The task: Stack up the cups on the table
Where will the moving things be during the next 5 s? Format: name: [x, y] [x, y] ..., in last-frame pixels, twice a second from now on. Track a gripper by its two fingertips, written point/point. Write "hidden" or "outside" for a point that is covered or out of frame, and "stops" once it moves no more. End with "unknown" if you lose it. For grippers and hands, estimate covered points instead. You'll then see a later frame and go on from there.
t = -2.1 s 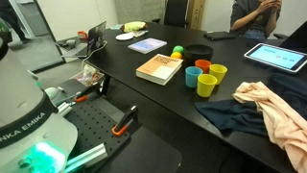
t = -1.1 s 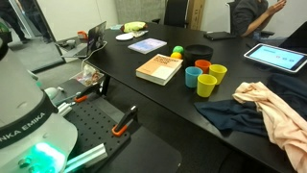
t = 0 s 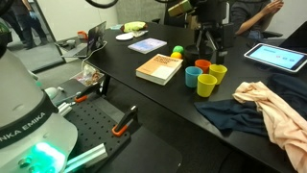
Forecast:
yellow cup: [206, 86] [206, 86] [206, 86] [206, 86] [206, 86] [208, 87] [213, 87] [216, 82] [224, 67] [212, 56] [197, 55]
gripper: [221, 64]/[204, 59] [218, 73]/[204, 68] [218, 83]/[206, 76] [218, 89]/[208, 80] [213, 92]/[208, 85] [213, 91]/[212, 89] [216, 87]/[216, 87] [219, 83]/[219, 82] [227, 66]/[227, 65] [214, 52]/[213, 52] [201, 53]/[200, 53]

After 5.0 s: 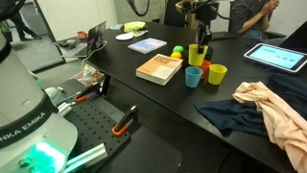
yellow cup: [197, 55] [192, 59] [193, 62] [192, 65] [192, 74] stops
gripper: [201, 53]/[200, 53] [195, 58]/[195, 58] [198, 60]/[197, 59] [196, 61]/[196, 60] [198, 63]/[195, 61] [202, 63]/[195, 57] [206, 60]/[196, 55] [201, 51]/[187, 47] [202, 60]/[187, 56] [205, 63]/[189, 60] [201, 66]/[193, 64]

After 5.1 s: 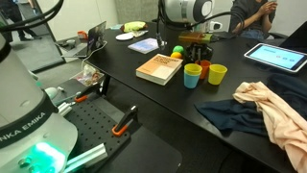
orange cup: [202, 69] [203, 70] [203, 65] [204, 54] [201, 52] [197, 54] [196, 58] [194, 61] [192, 64] [192, 70] [192, 70]
gripper: [199, 66]/[194, 65] [198, 67]/[197, 67] [197, 62]/[196, 61] [199, 49]/[198, 49] [194, 43]/[193, 43] [192, 50]/[191, 50] [190, 54]/[189, 54] [188, 57]/[187, 57] [188, 58]/[183, 57] [196, 54]/[183, 53] [208, 54]/[192, 53]

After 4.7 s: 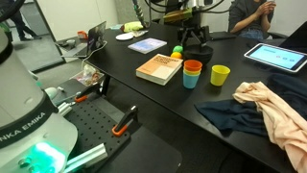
yellow cup: [220, 75] [220, 75] [220, 75] [220, 75] [220, 75] [221, 75] [225, 73] [226, 64] [219, 45] [207, 42] [200, 48]
gripper: [202, 52]/[186, 51] [211, 57]/[195, 55] [216, 62]/[200, 60] [222, 68]/[205, 65] [220, 70]/[211, 68] [214, 72]/[214, 71] [217, 73]/[216, 73] [222, 60]/[221, 60] [215, 40]/[214, 40] [201, 36]/[200, 36] [193, 45]/[193, 45]

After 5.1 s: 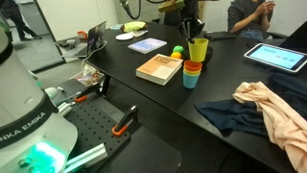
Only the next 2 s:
yellow cup: [198, 50] [196, 58] [194, 65] stops
gripper: [193, 46]/[192, 46] [190, 51]/[189, 51] [191, 53]/[185, 52] [193, 51]/[179, 50] [194, 42]/[179, 41]

